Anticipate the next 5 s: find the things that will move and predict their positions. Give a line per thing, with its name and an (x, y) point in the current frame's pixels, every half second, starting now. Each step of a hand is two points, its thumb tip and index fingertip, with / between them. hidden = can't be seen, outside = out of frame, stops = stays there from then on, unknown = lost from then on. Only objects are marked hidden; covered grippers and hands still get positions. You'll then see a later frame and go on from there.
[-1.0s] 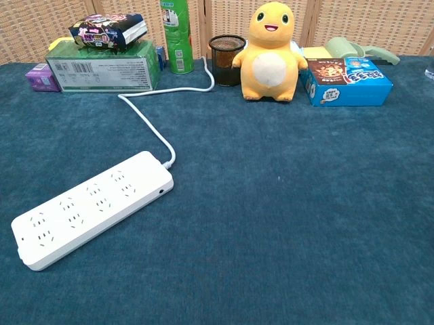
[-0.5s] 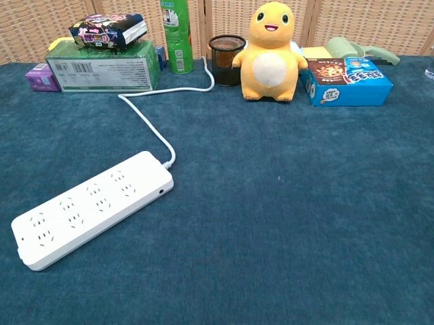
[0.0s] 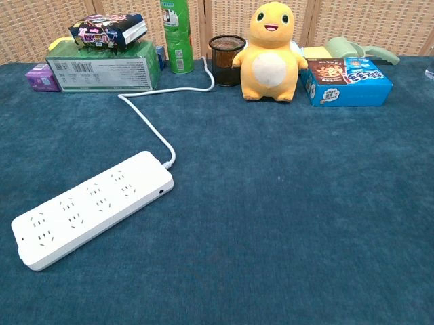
left robot hand: outside (0, 64)/(10, 60) (59, 108)/(92, 108) (138, 167)/(161, 166) (129, 168)/(152, 167) (120, 170)/(144, 169) (118, 169)/(141, 168) (118, 171)/(141, 170) (117, 173)/(140, 171) (114, 174)/(137, 171) (94, 131)/(121, 126)

